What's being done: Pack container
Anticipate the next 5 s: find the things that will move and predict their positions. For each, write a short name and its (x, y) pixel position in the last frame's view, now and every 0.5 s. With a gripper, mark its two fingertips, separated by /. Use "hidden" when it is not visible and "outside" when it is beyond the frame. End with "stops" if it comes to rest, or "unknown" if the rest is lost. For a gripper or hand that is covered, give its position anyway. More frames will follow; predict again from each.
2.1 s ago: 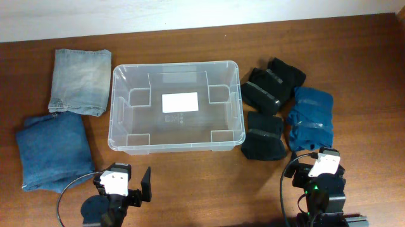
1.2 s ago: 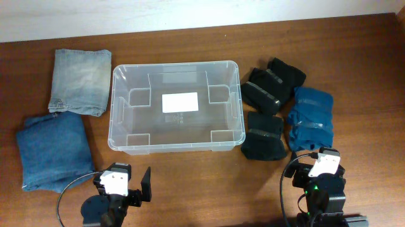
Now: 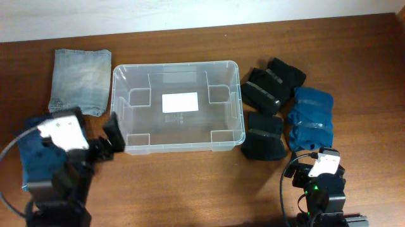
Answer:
dark blue folded jeans: (54, 152) (54, 152) (54, 152) (54, 152) (54, 152) (55, 149) (47, 148) (75, 95) (154, 81) (199, 95) (208, 95)
left gripper: (73, 109)/(114, 112) (23, 138)/(47, 148) (8, 164)/(23, 165) (17, 167)/(27, 168) (29, 169)/(36, 166) (33, 172)/(37, 168) (14, 153)/(18, 149) (47, 102)/(51, 97) (131, 81)/(136, 76) (190, 90)/(194, 86) (208, 97)/(213, 93)

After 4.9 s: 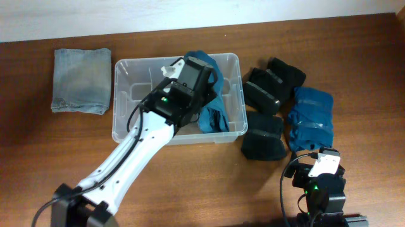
dark blue folded jeans: (208, 93) (208, 100) (197, 108) stops
light blue folded jeans: (82, 81) (82, 81) (82, 81) (82, 81) (82, 81) (82, 81) (83, 80) (87, 88) (56, 91) (66, 89) (120, 88)
left gripper: (209, 95)/(214, 91) (204, 105)/(208, 102) (135, 89)/(148, 100) (39, 78)/(57, 93) (46, 110)/(52, 102) (59, 104)/(65, 96) (66, 99)/(70, 95) (66, 107)/(69, 103) (39, 92)/(42, 88) (49, 97)/(53, 92) (104, 92)/(108, 87)

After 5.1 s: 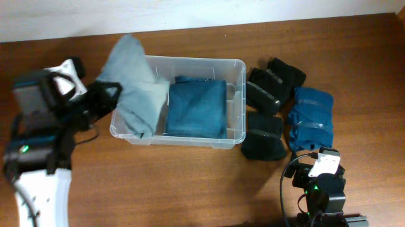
light blue folded jeans: (134, 88) (155, 80) (159, 88) (152, 99) (151, 102) stops
left gripper: (117, 91)/(121, 86) (144, 83)/(146, 76) (145, 85)/(149, 86) (133, 89)/(140, 101) (150, 89)/(158, 106) (161, 91)/(168, 108) (162, 80)/(168, 97) (167, 64)/(170, 89) (124, 70)/(136, 99) (108, 72)/(122, 103) (108, 72)/(122, 103)
right gripper: (294, 151)/(328, 149) (294, 151)/(328, 149) (294, 151)/(328, 149) (294, 151)/(328, 149) (294, 151)/(328, 149) (294, 151)/(328, 149) (294, 151)/(328, 149) (291, 152)/(326, 149) (280, 155)/(314, 147) (273, 147)/(300, 130) (286, 117)/(301, 95)

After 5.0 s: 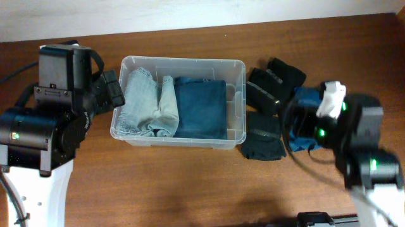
blue taped clothing bundle: (311, 119) (309, 118) (304, 115) (300, 100) (260, 88) (206, 94) (212, 103) (216, 103) stops
right gripper: (283, 119)/(299, 96) (310, 103)/(315, 91) (308, 109)/(308, 101) (309, 102)/(307, 96) (271, 91)/(269, 85) (214, 92)/(212, 87) (219, 97)/(217, 89) (250, 86)/(251, 68) (264, 89)/(265, 75) (274, 88)/(275, 79) (274, 84)/(274, 79)

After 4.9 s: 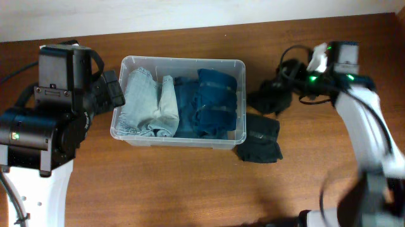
large black taped clothing bundle: (278, 89) (214, 92) (160, 101) (171, 98) (182, 96) stops
small black taped clothing bundle: (260, 139) (260, 139) (260, 139) (260, 139) (260, 139) (260, 139) (260, 139) (260, 139) (252, 112) (241, 79) (202, 78)
right gripper: (283, 83)/(283, 77) (215, 96)/(214, 90) (166, 110)/(165, 103) (172, 108)/(170, 100) (178, 106)/(175, 97) (233, 91)/(227, 74) (277, 112)/(283, 95) (277, 131)/(279, 119) (265, 114)/(265, 105) (252, 89)/(251, 83) (211, 86)/(209, 80)

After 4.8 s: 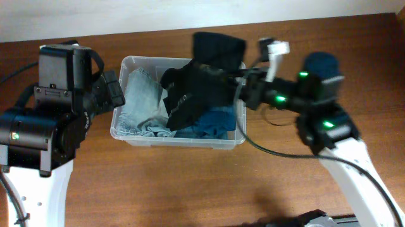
small black taped clothing bundle: (215, 69) (183, 90) (164, 103) stops
left gripper: (108, 72)/(122, 103) (108, 72)/(122, 103) (108, 72)/(122, 103) (108, 72)/(122, 103) (108, 72)/(122, 103) (108, 72)/(122, 103) (108, 72)/(122, 103) (108, 72)/(122, 103) (108, 72)/(122, 103) (102, 107)/(127, 125) (97, 142)/(131, 147)
right gripper: (225, 78)/(224, 73) (189, 98)/(187, 91) (188, 112)/(194, 104) (240, 116)/(265, 110) (293, 121)/(336, 116) (303, 133)/(348, 129) (285, 151)/(320, 148) (283, 152)/(317, 148) stops

